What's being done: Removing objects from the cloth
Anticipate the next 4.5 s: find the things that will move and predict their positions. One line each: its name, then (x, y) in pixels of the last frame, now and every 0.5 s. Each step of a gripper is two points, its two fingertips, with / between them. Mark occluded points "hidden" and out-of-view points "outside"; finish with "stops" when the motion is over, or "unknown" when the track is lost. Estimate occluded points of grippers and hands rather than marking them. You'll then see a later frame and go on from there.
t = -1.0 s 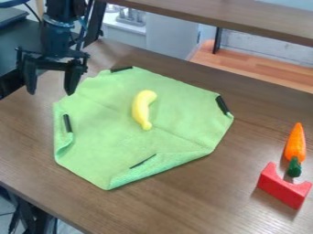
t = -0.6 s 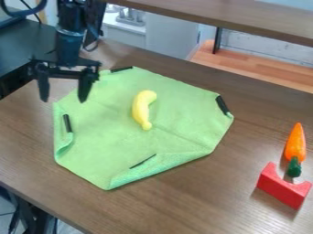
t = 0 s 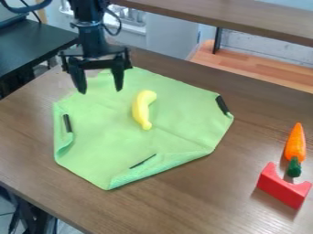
yellow toy banana: (142, 108) (142, 108) (142, 108) (145, 109) (150, 110) (161, 104) (191, 109) (216, 121) (236, 129) (241, 139)
black robot gripper: (83, 93)/(119, 91) (104, 99)/(138, 96) (121, 102)/(153, 100) (128, 110)/(159, 109) (138, 117)/(161, 117) (148, 114)/(171, 112) (177, 119)/(202, 118) (202, 128)/(227, 129) (221, 135)/(247, 137) (224, 144)/(256, 147)

